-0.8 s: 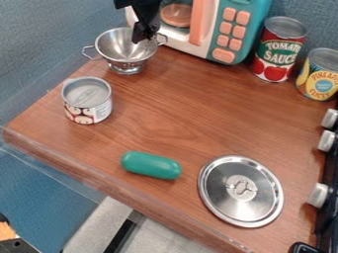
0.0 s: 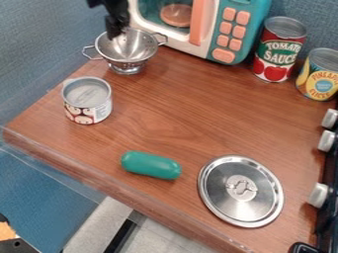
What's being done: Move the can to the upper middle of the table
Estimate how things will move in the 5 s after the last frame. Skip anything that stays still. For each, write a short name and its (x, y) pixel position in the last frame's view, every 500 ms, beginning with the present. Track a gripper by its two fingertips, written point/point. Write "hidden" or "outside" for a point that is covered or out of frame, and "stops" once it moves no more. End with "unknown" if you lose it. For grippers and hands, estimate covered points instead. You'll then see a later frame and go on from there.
short mushroom can: (87, 100) (87, 100) (87, 100) (87, 100) (87, 100) (110, 104) (151, 107) (182, 102) (201, 94) (203, 94) (205, 94)
black robot gripper: (109, 37)/(112, 39) (71, 48)/(72, 50) (23, 81)/(24, 85) (31, 98)/(32, 101) (40, 114)/(40, 118) (76, 114)/(76, 118) (123, 114)/(124, 118) (163, 109)/(165, 112) (192, 102)/(194, 106) (208, 100)/(211, 103) (207, 85)/(210, 88)

